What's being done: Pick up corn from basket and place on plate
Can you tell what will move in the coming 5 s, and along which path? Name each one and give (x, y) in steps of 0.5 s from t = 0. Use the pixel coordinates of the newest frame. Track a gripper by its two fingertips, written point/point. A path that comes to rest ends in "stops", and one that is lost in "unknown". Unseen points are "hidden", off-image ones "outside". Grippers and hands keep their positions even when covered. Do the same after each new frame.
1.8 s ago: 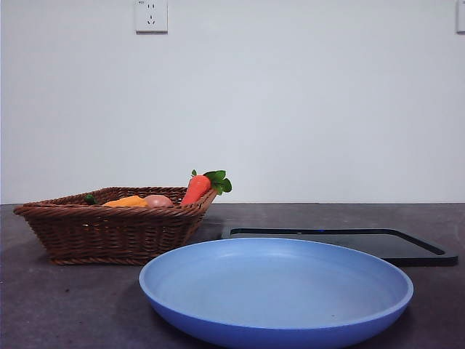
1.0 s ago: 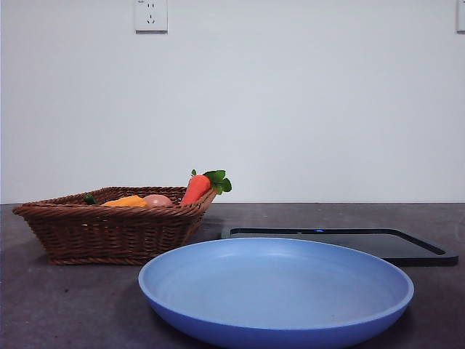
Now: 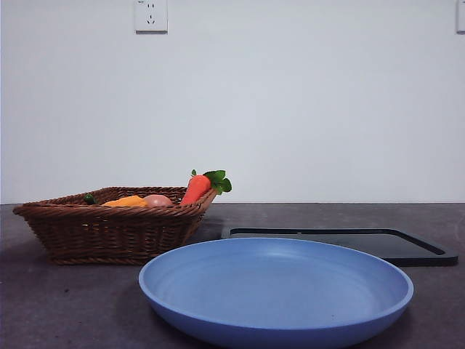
yellow corn cob: (126, 208) (126, 208) (126, 208) (126, 208) (126, 208) (126, 208) (126, 208) (123, 207) (121, 182) (164, 97) (221, 126)
blue plate: (276, 292) (276, 292) (276, 292) (276, 292) (287, 290) (301, 215) (316, 68) (326, 49) (325, 65) (292, 121) (254, 150)
left gripper: outside outside (28, 23)/(33, 19) (28, 23)/(34, 19) (39, 36)/(44, 32) (48, 85)/(72, 79) (63, 180)/(120, 174) (81, 216)/(130, 215) (87, 193)/(125, 193) (131, 106)/(179, 107) (187, 137)/(237, 135)
right gripper: outside outside (438, 68)/(464, 98) (366, 207)/(398, 227) (366, 236)/(385, 245) (374, 188)/(384, 190) (392, 57)/(402, 61) (405, 38)/(413, 43) (404, 50)/(412, 55) (366, 108)/(375, 111) (328, 145)/(337, 146)

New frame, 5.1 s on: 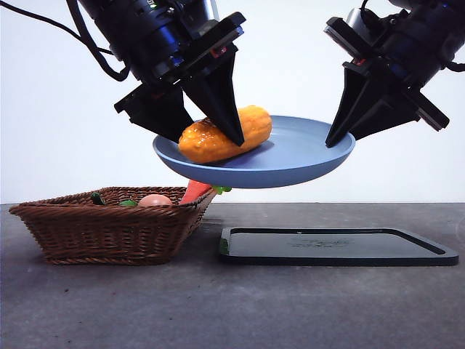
yellow corn cob: (225, 135) (220, 141) (222, 137) (270, 171) (313, 214) (312, 217) (314, 217) (341, 220) (347, 220) stops
blue plate: (254, 152) (256, 154) (258, 155) (292, 185) (327, 226) (326, 233) stops
left gripper: (191, 148)/(241, 145) (196, 150)/(247, 142) (204, 127)/(251, 114) (206, 92)/(251, 69) (205, 63)/(248, 32) (204, 60)/(248, 29) (204, 59)/(247, 30) (209, 57)/(226, 45) (222, 45)/(229, 40) outside outside
right gripper: (329, 145)/(338, 147) (331, 148)/(339, 149) (334, 151)/(343, 153) (364, 182)/(372, 183) (394, 225)/(401, 226) (387, 230)/(402, 231) (393, 149)/(418, 165) (429, 46)/(438, 52) (428, 43)/(437, 49) (414, 37)/(422, 43) (403, 30)/(411, 36)

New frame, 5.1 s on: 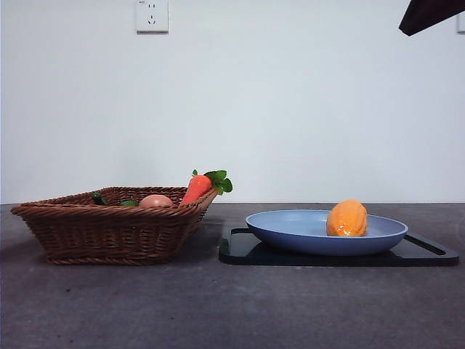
right gripper: (400, 29)/(408, 35) (391, 22)/(398, 28) (384, 15)/(391, 21) (379, 10)/(386, 17) (379, 10)/(386, 17) (376, 6)/(382, 12) (373, 2)/(379, 9) outside outside outside outside

